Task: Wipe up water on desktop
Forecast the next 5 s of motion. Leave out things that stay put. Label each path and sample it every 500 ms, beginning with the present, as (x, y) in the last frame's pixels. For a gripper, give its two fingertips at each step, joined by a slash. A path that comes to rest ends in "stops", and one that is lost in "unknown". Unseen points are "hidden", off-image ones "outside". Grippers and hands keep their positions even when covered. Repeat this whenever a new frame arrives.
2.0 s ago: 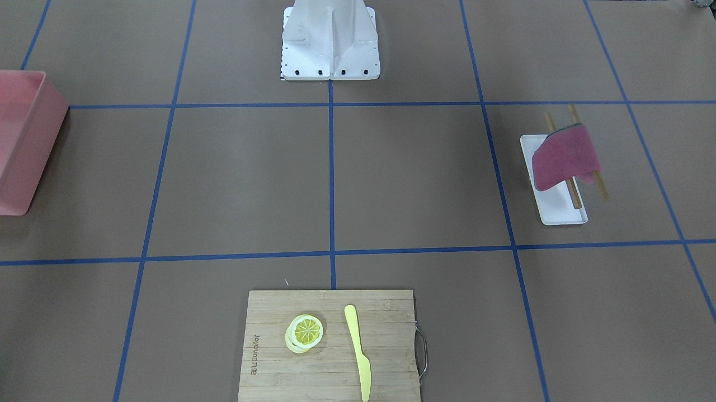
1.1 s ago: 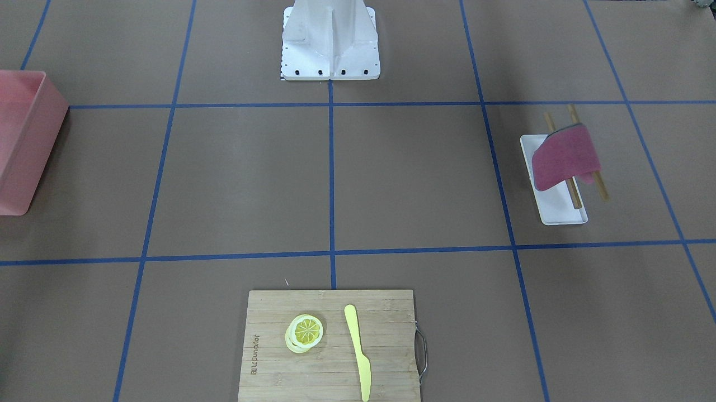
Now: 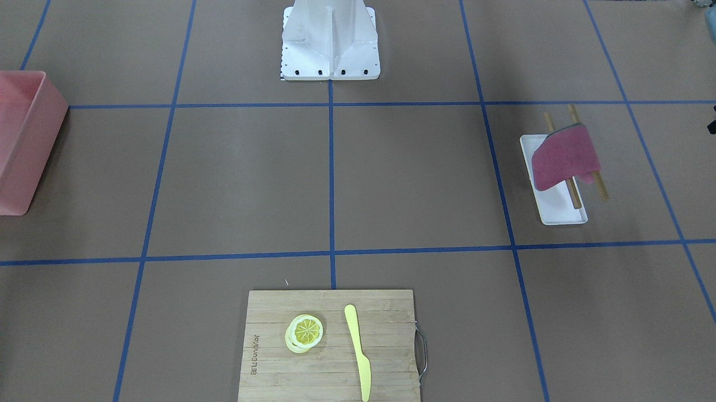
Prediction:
robot's left gripper: outside/(713, 132) outside/(703, 137) outside/(699, 133) (683, 142)/(650, 142) (621, 145)/(593, 146) (610, 157)/(587, 159) (599, 159)/(583, 161) (593, 161)/(585, 161) stops

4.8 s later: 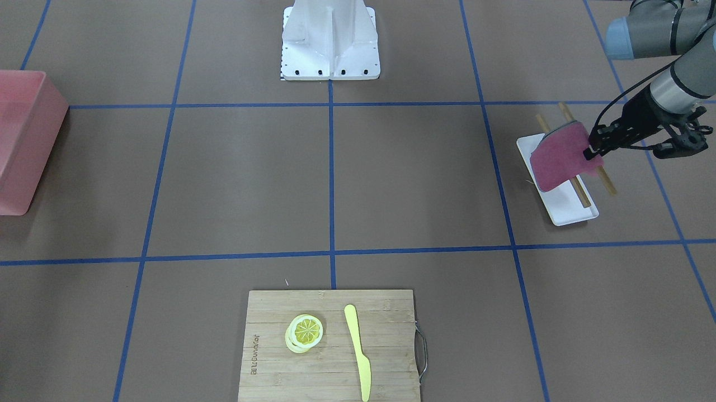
pink cloth: (563, 156) (563, 156) (563, 156) (565, 155) (565, 152) (565, 147) (537, 146) (455, 150) (401, 161) (361, 176) (338, 176)
robot's left gripper: (593, 157)/(586, 157) (593, 157)/(586, 158) (594, 157)/(587, 158) (600, 155)/(583, 157) (594, 156)/(589, 157) (593, 155)/(591, 155) (569, 140)/(568, 140) (483, 142)/(482, 142) (403, 147)/(402, 148) (360, 167)/(359, 168) (343, 168)/(341, 169)
robot's right gripper: outside outside outside outside outside outside (52, 177)/(2, 202) (135, 163)/(91, 195) (216, 133)/(179, 170) (294, 121)/(260, 153) (309, 118)/(274, 150)

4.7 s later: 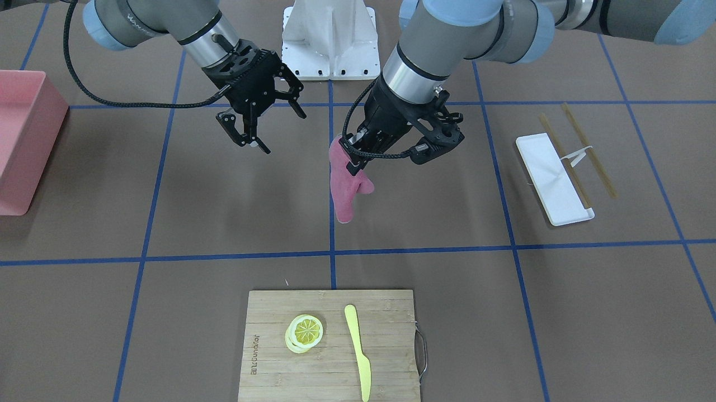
pink cloth: (348, 181) (334, 173) (320, 166) (311, 161) (308, 159) (311, 159) (310, 159) (301, 155) (246, 167) (166, 186) (197, 186)
robot's left gripper: (354, 171)/(352, 172) (339, 166)/(337, 166) (325, 158)/(324, 158) (319, 154)/(318, 154) (316, 151)/(315, 151) (317, 152)/(314, 153) (358, 155)/(337, 169) (431, 156)/(408, 178) (447, 161)/(425, 184) (481, 167)/(461, 190) (523, 177)/(501, 197)
robot's right gripper: (301, 118)/(268, 150) (312, 120)/(276, 151) (323, 117)/(289, 149) (324, 120)/(290, 150) (320, 129)/(296, 148) (308, 139)/(306, 141) (307, 142)/(305, 143) (301, 141)/(299, 142) (238, 156)/(235, 157) (159, 171)/(157, 171) (234, 175)/(231, 175)

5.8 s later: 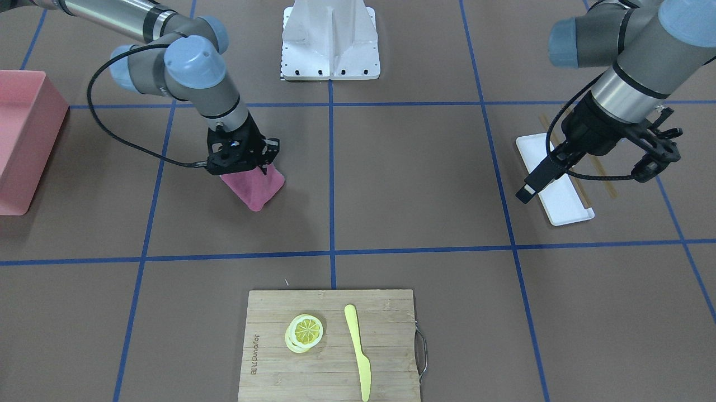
pink cloth: (253, 184) (205, 186) (192, 184) (258, 175) (215, 181) (142, 184) hidden hidden hidden hidden (6, 134)
robot's left gripper: (546, 182)/(521, 200) (554, 183)/(529, 201) (583, 185)/(556, 201) (595, 186)/(567, 201) (614, 187)/(585, 201) (624, 186)/(595, 200) (646, 183)/(615, 196) (650, 182)/(618, 195) (649, 181)/(618, 194) (650, 180)/(619, 192) (655, 172)/(624, 184)
robot's right gripper: (229, 175)/(227, 176) (152, 173)/(150, 174) (209, 165)/(207, 165) (273, 158)/(271, 158) (227, 167)/(224, 167) (143, 167)/(140, 167) (53, 154)/(50, 154) outside outside outside outside

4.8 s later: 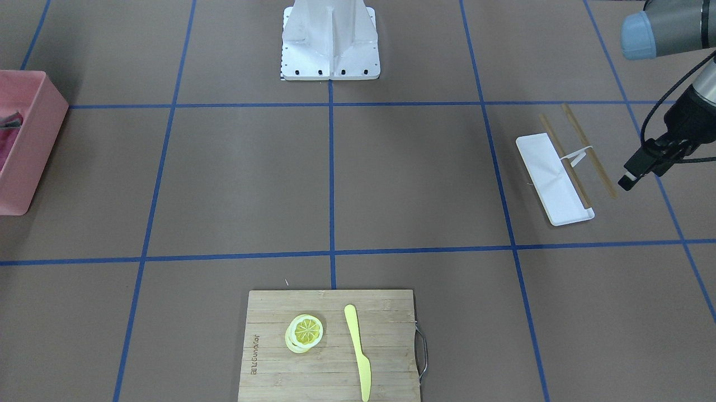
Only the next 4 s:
robot's left gripper: (654, 176)/(623, 188) (659, 166)/(627, 178) (707, 150)/(664, 153) outside/(693, 132) outside/(692, 122) outside/(708, 121) outside stops

